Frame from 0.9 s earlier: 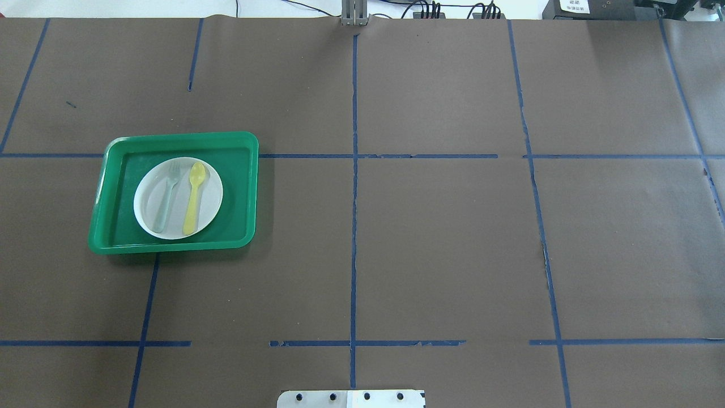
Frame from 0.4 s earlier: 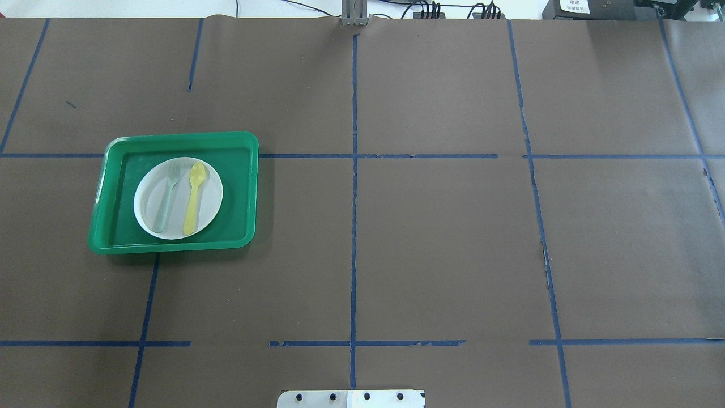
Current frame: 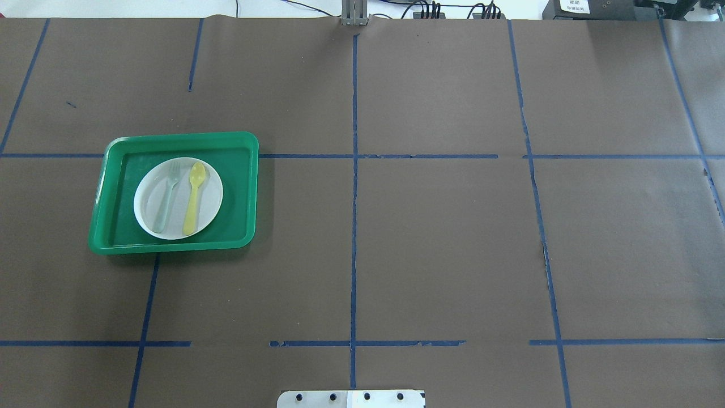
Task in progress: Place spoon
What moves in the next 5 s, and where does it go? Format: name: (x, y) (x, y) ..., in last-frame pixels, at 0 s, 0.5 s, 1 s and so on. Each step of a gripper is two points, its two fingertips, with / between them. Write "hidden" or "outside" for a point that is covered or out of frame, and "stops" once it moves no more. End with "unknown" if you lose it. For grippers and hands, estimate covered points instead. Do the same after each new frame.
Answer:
robot's left gripper: outside outside/(5, 144) (91, 143)/(131, 148) (135, 173)/(175, 177) (159, 182)/(192, 186) (177, 193)/(196, 196) (182, 197)/(200, 200) (182, 199)/(200, 201) (183, 201)/(201, 203) (190, 206)/(201, 207) (188, 204)/(196, 204)

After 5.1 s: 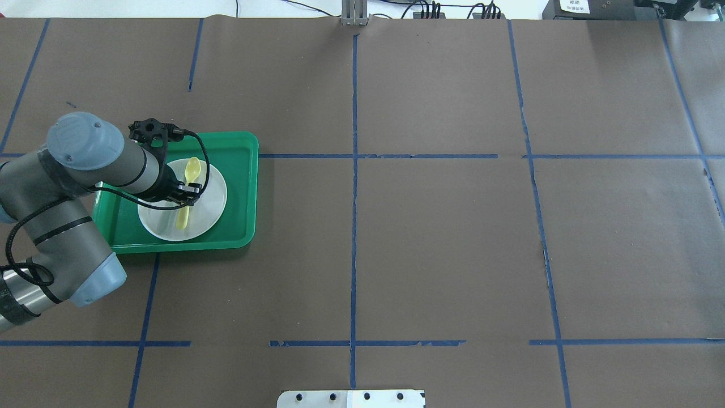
yellow plastic spoon: (188, 192) (203, 192) (217, 192) (230, 192) (233, 194) stops
robot's left gripper: (183, 199)/(191, 200) (178, 180)/(187, 180) (215, 186)/(223, 185) (227, 200)/(236, 199) (222, 202)/(243, 199) (213, 192)/(245, 189) (132, 142)/(178, 144) outside/(8, 116) outside outside outside

